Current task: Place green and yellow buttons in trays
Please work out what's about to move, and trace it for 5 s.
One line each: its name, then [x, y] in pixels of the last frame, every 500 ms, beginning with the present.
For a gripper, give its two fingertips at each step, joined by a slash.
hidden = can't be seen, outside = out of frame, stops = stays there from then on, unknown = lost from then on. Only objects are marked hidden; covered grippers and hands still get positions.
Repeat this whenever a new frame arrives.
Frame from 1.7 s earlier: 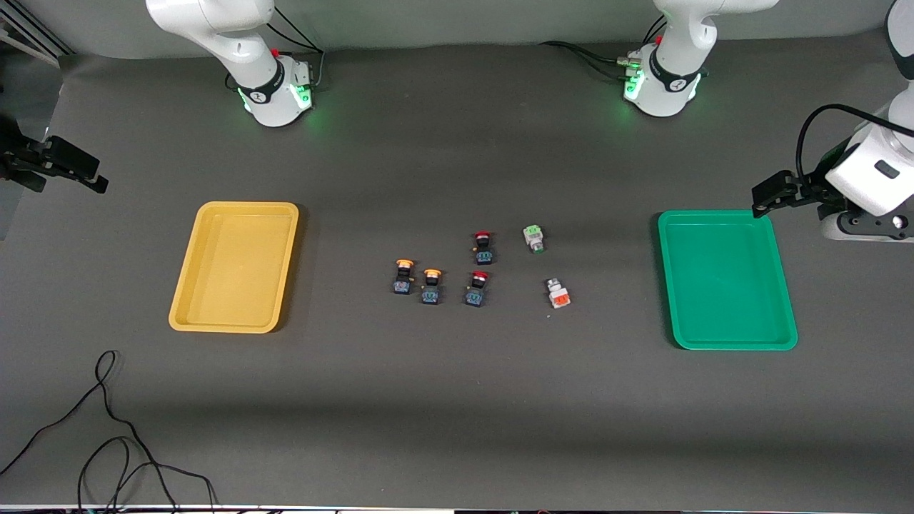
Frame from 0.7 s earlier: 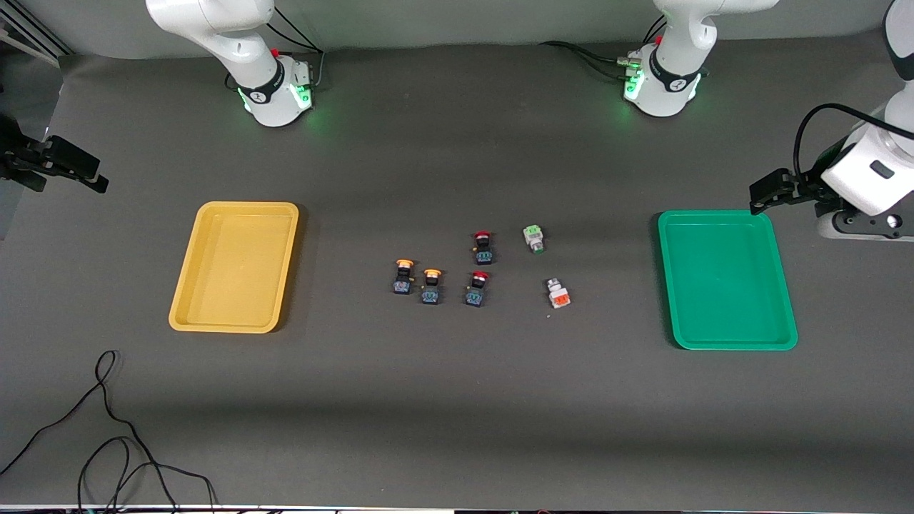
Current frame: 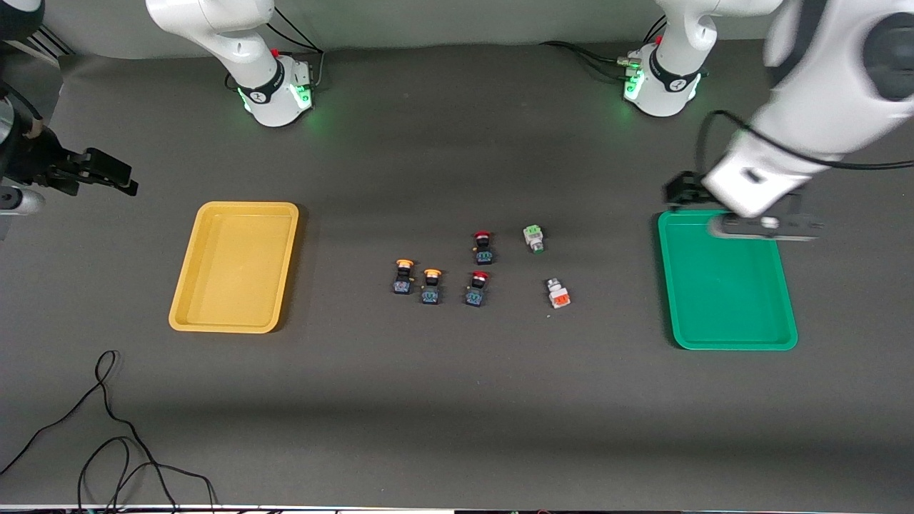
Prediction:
white button with green block: [533, 237] [533, 237] [533, 237] [533, 237] hidden hidden hidden [685, 256] [716, 276] [712, 284] [701, 288]
yellow-capped black button: [403, 277] [403, 277] [403, 277] [403, 277] [403, 277] [403, 277] [403, 277] [403, 277] [404, 276] [383, 273] [358, 270]
robot's left gripper: [675, 208]/[731, 209] [554, 190]/[604, 185] [535, 204]/[579, 199] [524, 230]/[561, 225] [519, 234]/[553, 229] [527, 235]/[542, 233] [535, 247]/[551, 243] [668, 246]/[687, 244] [723, 266]/[741, 265] [693, 282]/[709, 282] [705, 284]/[745, 284]
robot's right gripper: [80, 190]/[134, 191] [115, 204]/[169, 202] [232, 240]/[281, 243] [301, 262]/[343, 267] [341, 270]/[380, 275] [362, 277]/[398, 281] [374, 279]/[409, 284] [375, 286]/[410, 291] [375, 284]/[410, 289] [382, 290]/[398, 292] [342, 288]/[359, 288]

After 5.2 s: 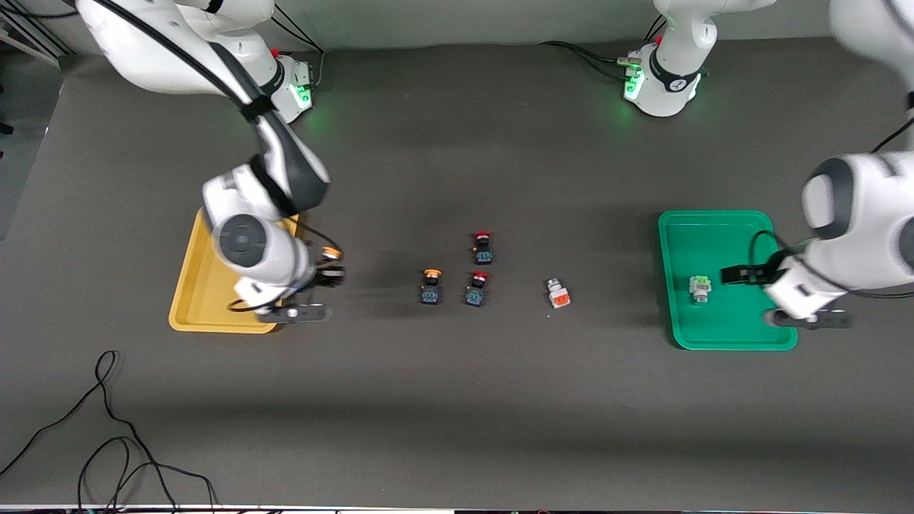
white button with orange block: [557, 294] [557, 294] [557, 294] hidden hidden hidden [645, 267] [716, 271] [756, 274] [750, 278] [743, 283]
yellow-capped black button: [330, 266] [256, 268] [239, 267] [253, 266] [253, 266] hidden [253, 266] [253, 266] [253, 266] hidden hidden
yellow-capped black button: [430, 287] [430, 287] [430, 287] [430, 287] [430, 287] [430, 287] [430, 287] [432, 287] [416, 285] [374, 281] [331, 277]
robot's left gripper: [728, 279]/[773, 279] [710, 274]/[760, 272] [575, 275]/[620, 266] [539, 297]/[575, 284] [543, 302]/[569, 291] [559, 303]/[574, 297] [652, 267]/[672, 263] [755, 269]/[774, 269] [743, 279]/[761, 281] [739, 282]/[773, 285] [804, 263]/[855, 267]
robot's right gripper: [309, 284]/[327, 283] [230, 287]/[248, 282] [232, 283]/[249, 279] [237, 283]/[262, 277] [234, 275]/[274, 270] [319, 272]/[360, 275] [374, 286]/[413, 292] [405, 292]/[441, 298] [408, 295]/[441, 301] [415, 304]/[431, 307] [349, 301]/[367, 302]

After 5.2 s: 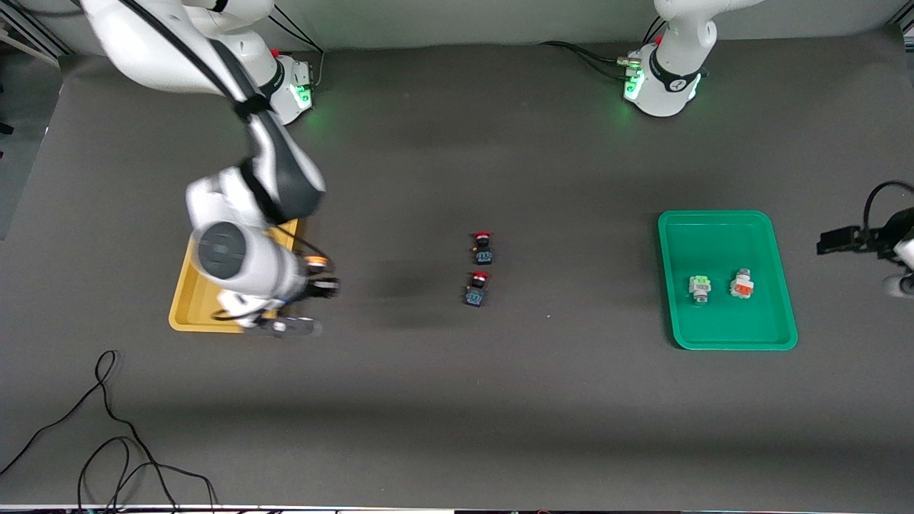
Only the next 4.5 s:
yellow-capped black button: [316, 276] [228, 267] [205, 270] [217, 274] stops
robot's left gripper: [821, 248]/[877, 252] [791, 212]/[853, 217] [763, 200]/[825, 204] [766, 196]/[828, 200] stops
robot's right gripper: [306, 294]/[324, 294] [206, 282]/[224, 278] [203, 285]/[219, 282] [212, 289]/[228, 287] [174, 280]/[213, 273] [106, 257]/[155, 254] [39, 205]/[99, 203] [19, 194]/[81, 195] [31, 194]/[90, 194] [36, 195]/[94, 194]

